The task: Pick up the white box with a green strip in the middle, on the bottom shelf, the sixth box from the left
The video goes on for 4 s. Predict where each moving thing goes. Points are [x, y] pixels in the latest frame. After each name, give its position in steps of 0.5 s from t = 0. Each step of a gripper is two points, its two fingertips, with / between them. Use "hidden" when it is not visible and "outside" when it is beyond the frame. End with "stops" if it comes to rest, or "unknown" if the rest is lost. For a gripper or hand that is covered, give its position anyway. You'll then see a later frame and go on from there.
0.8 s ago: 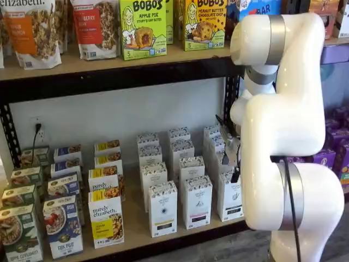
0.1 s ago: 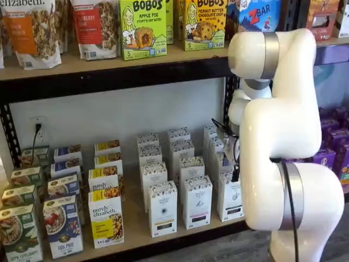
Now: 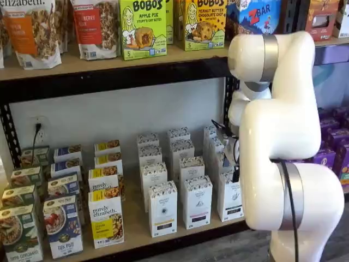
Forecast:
robot gripper: [235, 182]/[226, 166] [236, 188]/[227, 173] [236, 193]/[228, 178] [235, 195]/[229, 182] [235, 195]/[229, 184] [234, 195]/[229, 186] [233, 196]/[228, 186] [230, 195]/[226, 185] [229, 192]/[225, 182]

